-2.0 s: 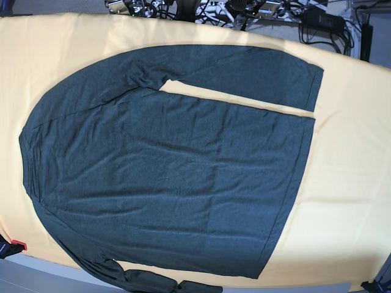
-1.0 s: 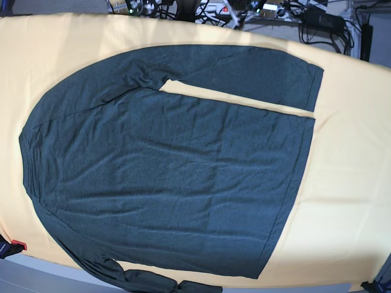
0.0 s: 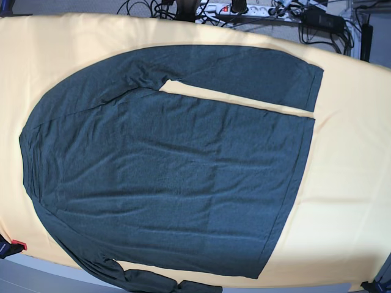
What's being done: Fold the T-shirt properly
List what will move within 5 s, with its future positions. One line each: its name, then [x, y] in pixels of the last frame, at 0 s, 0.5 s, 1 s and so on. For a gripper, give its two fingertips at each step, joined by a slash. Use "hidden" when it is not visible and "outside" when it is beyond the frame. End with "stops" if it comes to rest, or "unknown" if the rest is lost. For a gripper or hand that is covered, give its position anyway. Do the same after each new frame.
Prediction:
dark blue long-sleeved T-shirt: [167, 165] [167, 165] [167, 165] [167, 165] [167, 165] [167, 165] [167, 165] [167, 166] [166, 166] [163, 168] [161, 172]
robot's left gripper: outside [293, 8]/[293, 8] [321, 60]/[320, 59] [331, 87]/[330, 87] [346, 89]/[346, 89] [369, 105]/[355, 106] [344, 103]/[331, 102] [327, 93]/[314, 91] [305, 88]/[304, 87] [273, 94]/[272, 93] [233, 120]/[233, 118]
robot's right gripper: outside [87, 3]/[86, 4] [43, 64]/[42, 64] [40, 107]/[39, 108] [52, 112]/[52, 112] [54, 107]/[53, 107] [54, 110]/[53, 110] [64, 106]/[63, 106] stops

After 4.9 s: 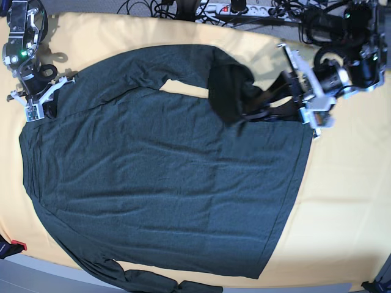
dark blue long-sleeved T-shirt: [161, 171] [160, 176] [160, 183] [161, 185] stops
robot's left gripper: [249, 120]/[249, 118] [193, 177]/[192, 176] outside outside outside outside [254, 274]/[237, 266] [267, 232]/[255, 226] [276, 216]/[265, 210] [271, 212]/[261, 207] [267, 209]/[257, 206]
robot's right gripper: [64, 105]/[63, 105] [64, 105]/[63, 105] [64, 105]/[63, 105] [63, 105]/[63, 105] [63, 105]/[63, 105] [63, 105]/[62, 105] [43, 124]/[22, 133] [62, 105]/[45, 122] [60, 104]/[47, 124] [47, 108]/[35, 124] [51, 110]/[40, 127]

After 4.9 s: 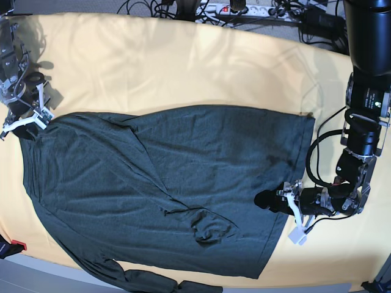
dark blue long-sleeved T-shirt: [162, 187] [162, 188] [162, 189] [162, 189] [161, 189] [161, 189] [160, 189] [160, 189] [160, 189] [159, 187] [156, 179]
robot's left gripper: [267, 209]/[257, 206] [259, 206]/[257, 205] [248, 164]/[245, 153] [288, 120]/[286, 103] [292, 129]/[292, 109] [290, 138]/[291, 118] [283, 144]/[285, 125] [286, 144]/[287, 126] [286, 136]/[286, 134] [283, 139]/[283, 138] [304, 136]/[304, 135]
robot's right gripper: [51, 110]/[40, 126] [39, 125]/[38, 127] [39, 125]/[38, 126] [36, 125]/[35, 126] [34, 124]/[32, 126] [32, 126]/[31, 127] [32, 126]/[31, 127] [32, 126]/[31, 127] [32, 126]/[31, 127] [27, 126]/[26, 127] [28, 98]/[27, 100]

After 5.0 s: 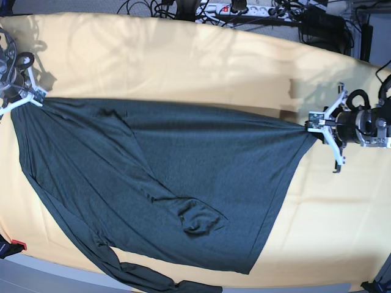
dark blue long-sleeved T-shirt: [156, 179] [155, 167] [156, 156] [157, 145] [158, 143] [150, 150] [150, 157] [150, 159] [150, 162] [150, 165] [150, 165]
robot's left gripper: [304, 136]/[304, 135] [307, 115]/[307, 114] [310, 109]/[311, 107] [314, 99]/[314, 97] [315, 95]/[315, 93] [297, 129]/[297, 127] [288, 159]/[288, 157] [283, 167]/[282, 165] [287, 184]/[287, 182] [281, 183]/[280, 182] [289, 189]/[283, 161]
robot's right gripper: [28, 98]/[27, 100] [25, 84]/[24, 86] [27, 86]/[26, 88] [24, 65]/[23, 67] [16, 74]/[15, 76] [20, 78]/[19, 80] [17, 87]/[16, 89] [14, 95]/[12, 96] [26, 93]/[25, 95] [19, 101]/[17, 102] [17, 115]/[3, 131]

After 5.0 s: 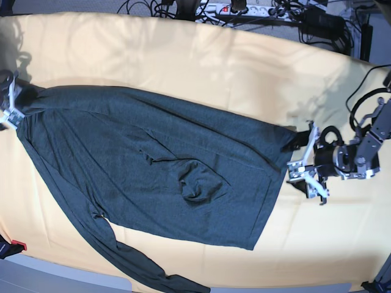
robot's left gripper: [289, 189]/[283, 161] [301, 189]/[294, 160] [298, 185]/[292, 157] [297, 185]/[290, 157] [295, 185]/[288, 157] [294, 185]/[287, 157] [294, 185]/[287, 157] [298, 185]/[291, 156] [300, 183]/[294, 155] [303, 181]/[297, 151] [295, 182]/[290, 152]
robot's right gripper: [17, 115]/[3, 131] [34, 81]/[23, 100] [31, 92]/[18, 109] [33, 90]/[20, 108] [33, 103]/[18, 119] [29, 106]/[16, 119] [23, 112]/[22, 113] [19, 77]/[18, 78] [19, 68]/[7, 85] [35, 73]/[23, 89] [23, 86]/[22, 87]

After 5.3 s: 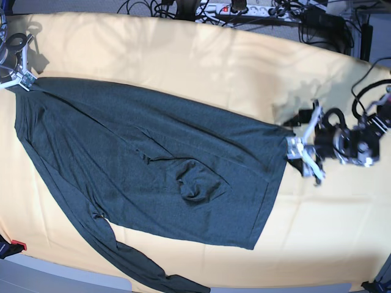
dark blue long-sleeved T-shirt: [148, 164] [148, 164] [148, 164] [147, 164] [148, 156] [150, 145] [150, 125] [151, 117] [153, 115] stops
robot's left gripper: [285, 163]/[282, 134] [268, 150]/[271, 123] [275, 165]/[279, 138] [277, 153]/[277, 151] [289, 153]/[289, 151] [299, 121]/[299, 119] [309, 95]/[310, 93] [309, 79]/[309, 77] [319, 87]/[323, 72] [324, 131]/[324, 113] [360, 226]/[348, 218]
robot's right gripper: [21, 86]/[20, 88] [21, 87]/[20, 88] [20, 86]/[19, 88] [19, 88]/[18, 89] [19, 82]/[18, 83] [24, 55]/[23, 56] [21, 31]/[21, 32] [24, 28]/[23, 30] [25, 21]/[18, 36] [27, 46]/[19, 63] [2, 86]/outside

